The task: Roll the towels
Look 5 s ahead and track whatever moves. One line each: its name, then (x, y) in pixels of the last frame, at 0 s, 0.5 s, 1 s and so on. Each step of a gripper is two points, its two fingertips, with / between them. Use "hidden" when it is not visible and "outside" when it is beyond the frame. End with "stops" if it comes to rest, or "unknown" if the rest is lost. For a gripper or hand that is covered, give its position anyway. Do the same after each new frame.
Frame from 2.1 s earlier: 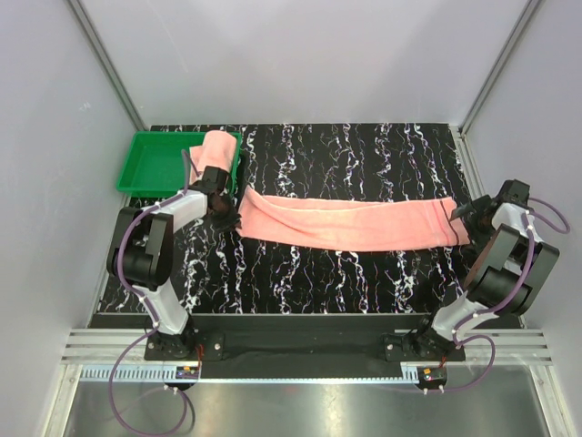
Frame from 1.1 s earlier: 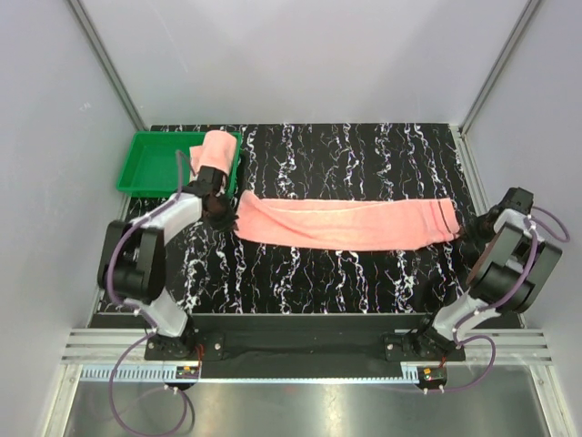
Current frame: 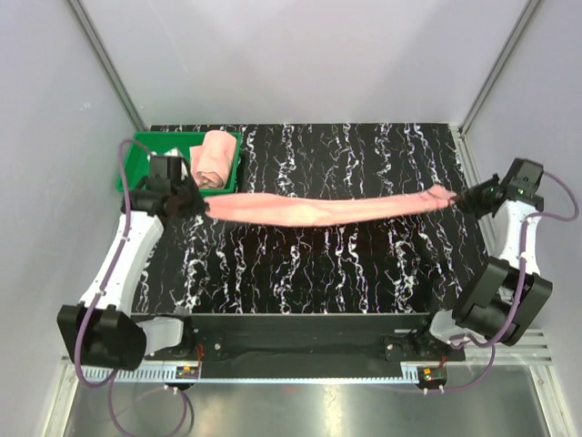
pink towel with dark stripe: (324, 208) (321, 248) (326, 249) (327, 249) (327, 249) (316, 248) (294, 250) (272, 253) (262, 258) (257, 260) (257, 260)
robot's left gripper: (208, 208)/(208, 207) (200, 265)/(215, 255) (203, 256)/(223, 242) (222, 241)/(239, 233) (227, 237)/(227, 237) (209, 233)/(235, 221) (193, 220)/(222, 208) (184, 235)/(213, 224) (170, 240)/(200, 227) (158, 236)/(188, 221) (182, 265)/(207, 246)
robot's right gripper: (454, 200)/(454, 200) (431, 246)/(431, 246) (451, 241)/(451, 241) (456, 238)/(456, 238) (456, 236)/(456, 236) (426, 200)/(426, 200) (324, 199)/(324, 199) (245, 217)/(245, 217) (212, 232)/(212, 232) (200, 263)/(226, 256) (307, 201)/(329, 207)

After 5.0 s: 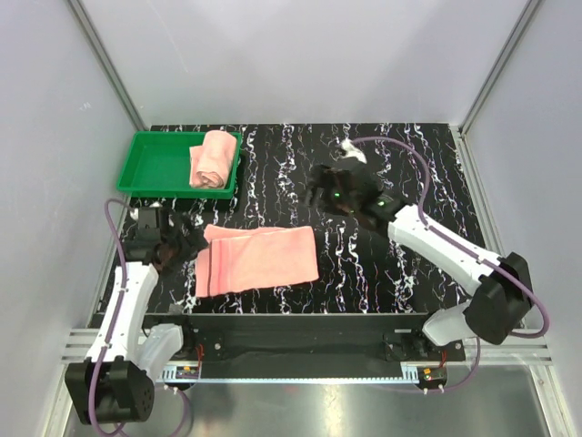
pink towel with dark stripe: (257, 260) (257, 260) (269, 259) (295, 251) (296, 250) (299, 249) (301, 242) stops
robot's left gripper: (181, 263)/(206, 244) (197, 283)/(215, 258) (194, 278)/(212, 254) (218, 274)/(241, 258) (233, 279)/(249, 268) (245, 277)/(245, 277) (262, 222)/(262, 222) (293, 187)/(293, 187) (253, 238)/(253, 238) (249, 235)/(249, 235) (231, 249)/(253, 243)
robot's right gripper: (299, 199)/(322, 204) (308, 244)/(325, 248) (325, 249)/(326, 249) (343, 240)/(357, 245) (349, 243)/(364, 248) (353, 242)/(368, 246) (362, 231)/(376, 236) (369, 228)/(383, 233) (368, 229)/(382, 235) (365, 230)/(380, 236) (351, 226)/(373, 236)

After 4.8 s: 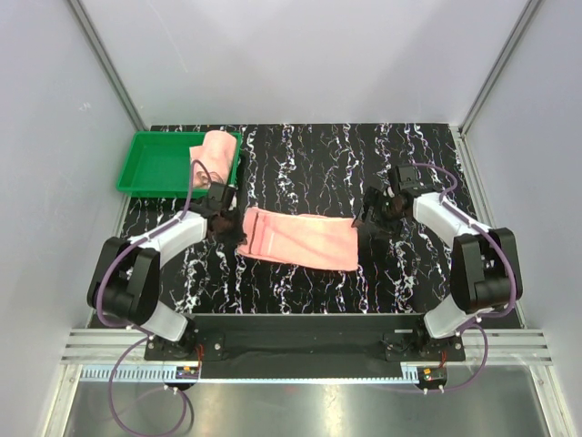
pink towel with dark stripe: (299, 239) (300, 239) (301, 239) (301, 239) (302, 240) (305, 211) (314, 204) (316, 198) (313, 214) (309, 239) (307, 251)
robot's left gripper: (243, 242)/(246, 241) (233, 249)/(252, 243) (247, 247)/(247, 247) (247, 243)/(247, 243) (246, 244)/(246, 244) (250, 227)/(250, 227) (250, 183)/(250, 182) (260, 193)/(260, 193) (254, 233)/(255, 233) (231, 262)/(253, 252) (280, 230)/(306, 235)
robot's right gripper: (354, 225)/(376, 236) (349, 227)/(369, 238) (343, 230)/(358, 240) (346, 252)/(359, 262) (353, 265)/(359, 269) (359, 245)/(359, 245) (380, 178)/(380, 178) (378, 183)/(378, 183) (373, 237)/(373, 237) (370, 236)/(386, 254) (385, 216)/(404, 235)

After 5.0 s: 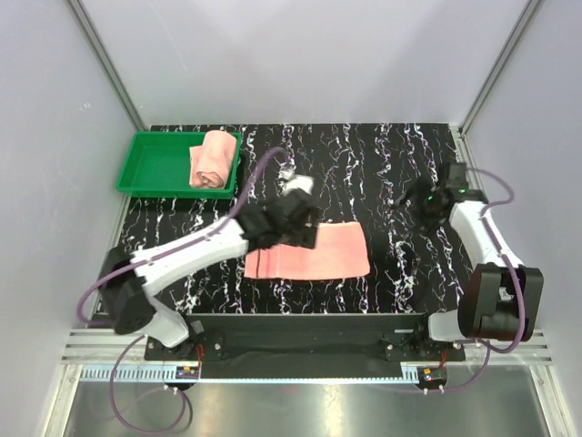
pink towel with dark stripe: (307, 251) (307, 251) (307, 251) (307, 251) (293, 250) (295, 258) (296, 259) (292, 259) (282, 262) stops
robot's left gripper: (286, 231)/(313, 237) (353, 256)/(377, 266) (362, 261)/(379, 269) (365, 268)/(369, 270) (345, 277)/(345, 277) (354, 284)/(354, 284) (336, 279)/(336, 279) (324, 274)/(324, 274) (301, 286)/(301, 286) (291, 286)/(291, 286) (290, 287)/(290, 287)
robot's right gripper: (391, 209)/(410, 229) (432, 181)/(448, 206) (429, 186)/(446, 211) (427, 189)/(443, 213) (426, 189)/(442, 213) (424, 188)/(439, 211) (423, 187)/(437, 210) (420, 189)/(434, 212) (411, 195)/(424, 215) (361, 221)/(361, 221) (326, 261)/(326, 261)

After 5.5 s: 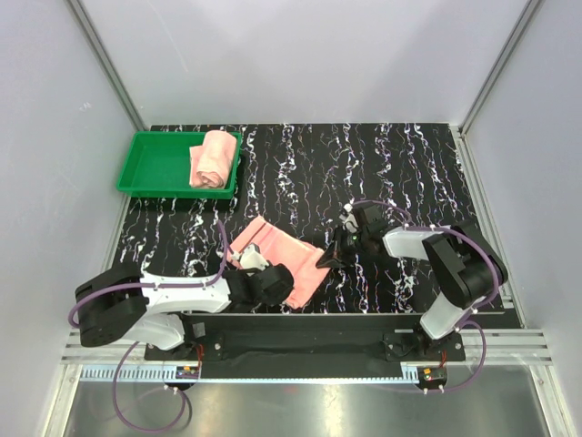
robot's left gripper: (290, 287)/(290, 287) (270, 297)/(283, 289) (289, 282)/(319, 290) (299, 290)/(322, 303) (304, 297)/(315, 302) (304, 295)/(309, 298) (310, 298)/(312, 299) (305, 292)/(306, 292) (300, 287)/(301, 286) (288, 286)/(288, 285) (277, 291)/(278, 289)
robot's right gripper: (317, 265)/(317, 265) (316, 262)/(316, 262) (319, 260)/(319, 260) (322, 260)/(322, 260) (323, 258)/(323, 258) (333, 239)/(333, 239) (358, 218)/(358, 218) (358, 214)/(358, 214) (348, 227)/(348, 227) (321, 242)/(321, 242) (299, 246)/(299, 246)

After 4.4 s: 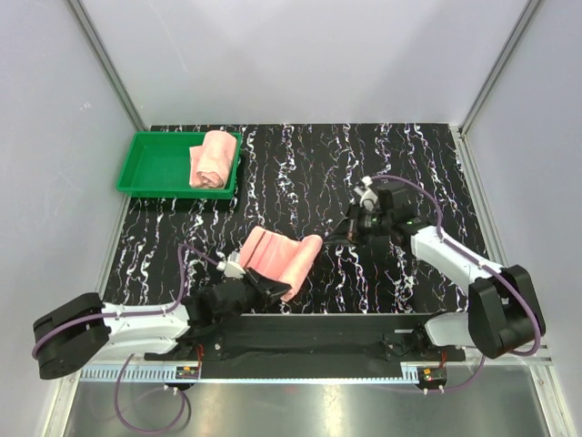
pink towel with dark stripe: (276, 262) (273, 263) (270, 263) (269, 263) (266, 262) (264, 260) (264, 258) (265, 258) (279, 259) (300, 259) (301, 258)
robot's left gripper: (289, 286)/(289, 285) (278, 290)/(279, 288) (266, 297)/(274, 286) (253, 280)/(273, 269) (271, 276)/(297, 283) (281, 282)/(306, 293) (262, 285)/(288, 295) (276, 287)/(284, 291) (289, 289)/(294, 291) (312, 290)/(316, 291) (307, 286)/(310, 286)
robot's right gripper: (325, 240)/(325, 240) (301, 247)/(301, 247) (295, 245)/(295, 245) (293, 246)/(293, 246) (291, 244)/(291, 244) (291, 245)/(291, 245) (291, 245)/(291, 245) (290, 245)/(290, 245) (310, 239)/(310, 239) (356, 208)/(356, 209) (360, 210)/(360, 210)

